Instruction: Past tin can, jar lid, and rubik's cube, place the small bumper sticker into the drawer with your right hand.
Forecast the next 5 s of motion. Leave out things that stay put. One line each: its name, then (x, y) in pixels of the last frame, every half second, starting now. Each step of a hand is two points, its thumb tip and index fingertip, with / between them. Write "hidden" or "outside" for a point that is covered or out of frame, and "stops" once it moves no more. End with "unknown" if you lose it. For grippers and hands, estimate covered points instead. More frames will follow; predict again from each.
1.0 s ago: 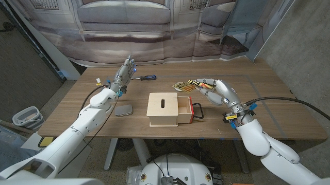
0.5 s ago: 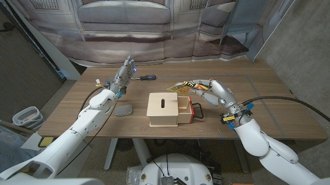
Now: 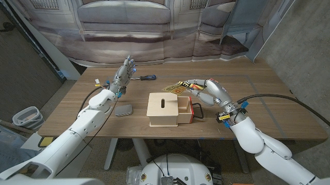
yellow bumper sticker: (182, 87) (180, 88) (177, 89) (174, 91) (173, 91) (173, 92) (173, 93) (173, 95) (172, 97) (170, 103) (177, 103)
right robot hand: (187, 89)/(185, 82) (184, 90)/(183, 82) (182, 91)/(181, 82) (179, 91)/(178, 82) (177, 90)/(177, 81) (177, 91)/(176, 81) (176, 92)/(176, 81) (176, 93)/(176, 82) (175, 95)/(175, 83) (176, 98)/(176, 85) (177, 98)/(176, 86)

